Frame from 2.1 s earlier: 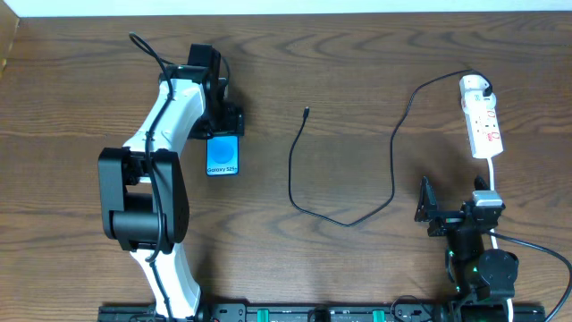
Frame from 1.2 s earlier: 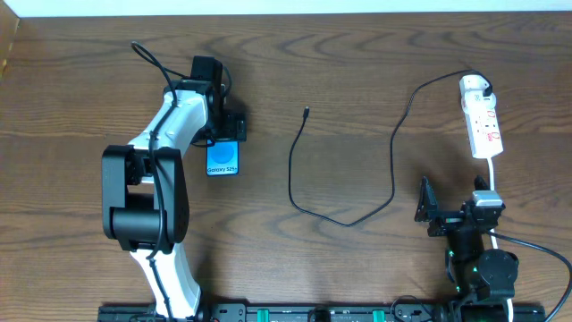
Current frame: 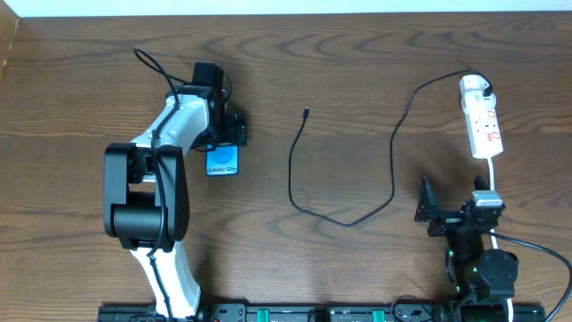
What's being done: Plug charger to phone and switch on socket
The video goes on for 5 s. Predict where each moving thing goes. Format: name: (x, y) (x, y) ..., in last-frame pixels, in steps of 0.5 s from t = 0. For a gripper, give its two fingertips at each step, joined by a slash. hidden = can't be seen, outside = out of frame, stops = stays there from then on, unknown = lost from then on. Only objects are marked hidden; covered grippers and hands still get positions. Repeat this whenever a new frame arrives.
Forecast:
robot's left gripper: (198, 140)/(236, 139) (198, 140)/(236, 139) (204, 140)/(242, 140) (206, 140)/(241, 140) (208, 140)/(241, 140) (209, 140)/(240, 140) (207, 143)/(238, 144) (203, 133)/(236, 133) (212, 137)/(244, 135) (201, 136)/(239, 133) (201, 147)/(240, 144)

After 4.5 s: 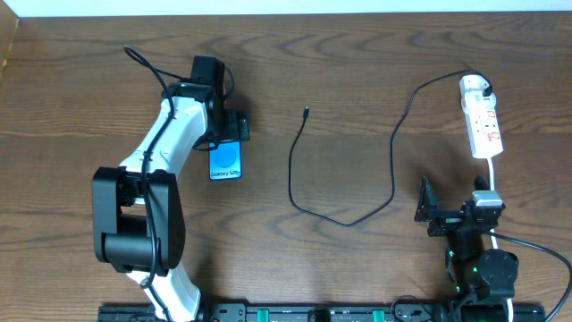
blue-screen Galaxy phone: (224, 148) (224, 148) (224, 148) (224, 148) (227, 147) (228, 147) (236, 147) (254, 147) (277, 145) (290, 142) (293, 140)
robot's left gripper: (201, 136)/(239, 133) (201, 147)/(240, 144) (205, 147)/(243, 145) (207, 148)/(244, 145) (212, 147)/(240, 145) (212, 148)/(239, 146) (222, 145)/(250, 142) (243, 150)/(268, 142) (267, 151)/(287, 137) (283, 148)/(299, 129) (288, 148)/(302, 125)

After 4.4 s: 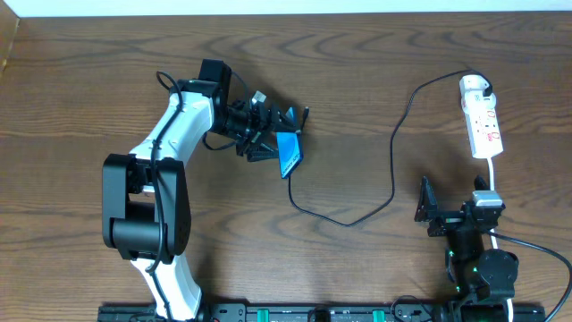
blue-screen Galaxy phone: (290, 142) (293, 140) (296, 138) (299, 136) (300, 131) (300, 128) (301, 125) (301, 122) (299, 121) (290, 115) (286, 114)
robot's left gripper: (280, 149)/(297, 131) (287, 148)/(301, 126) (290, 148)/(302, 124) (292, 145)/(303, 120) (293, 139)/(303, 114) (294, 136)/(304, 111) (294, 134)/(304, 108) (296, 136)/(302, 105) (294, 135)/(299, 103) (284, 130)/(288, 98) (282, 129)/(285, 97)
robot's right gripper: (424, 179)/(474, 177) (424, 179)/(474, 177) (424, 179)/(474, 177) (424, 179)/(474, 177) (424, 179)/(472, 178) (416, 174)/(461, 173) (402, 149)/(445, 147) (385, 149)/(422, 147) (384, 138)/(418, 141) (383, 139)/(415, 148) (381, 137)/(412, 148)

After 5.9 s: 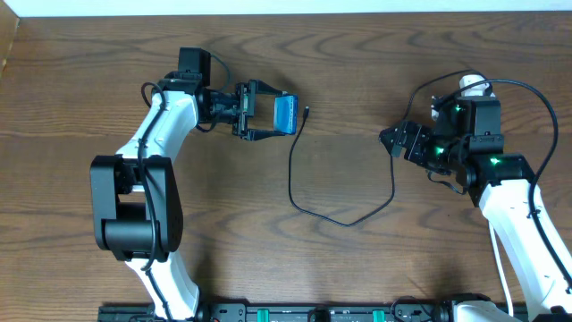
blue-screen Galaxy phone: (286, 114) (286, 114) (286, 114) (286, 114) (286, 114) (286, 114) (286, 113) (286, 112) (285, 111) (279, 111) (265, 110)
robot's left gripper: (282, 129)/(285, 97) (282, 129)/(285, 97) (282, 129)/(285, 97) (282, 129)/(285, 97) (282, 129)/(285, 97) (282, 129)/(285, 97) (282, 129)/(285, 97) (282, 127)/(285, 95) (282, 125)/(285, 93) (277, 124)/(282, 93) (256, 116)/(261, 88)
robot's right gripper: (381, 135)/(412, 147) (379, 135)/(409, 149) (376, 136)/(405, 150) (376, 135)/(405, 150) (376, 135)/(405, 149) (376, 135)/(405, 149) (376, 135)/(405, 149) (376, 135)/(405, 149) (376, 135)/(405, 149) (374, 135)/(403, 149) (370, 135)/(398, 146)

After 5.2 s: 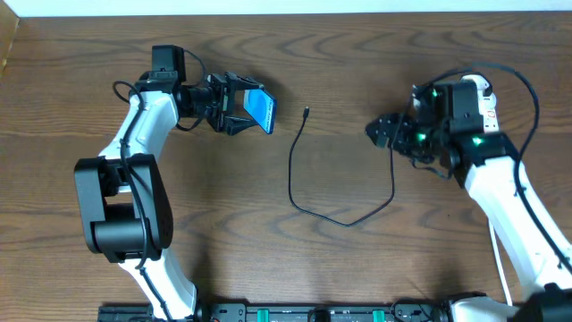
black charging cable: (390, 153) (390, 153) (390, 153) (390, 153) (390, 153) (396, 155) (402, 157) stops
robot's right gripper: (366, 127)/(394, 139) (326, 109)/(352, 115) (305, 110)/(325, 116) (296, 125)/(312, 129) (300, 127)/(304, 128) (323, 131)/(323, 131) (332, 133)/(332, 133) (326, 133)/(334, 132) (326, 132)/(335, 132) (331, 132)/(331, 132) (325, 125)/(325, 125)

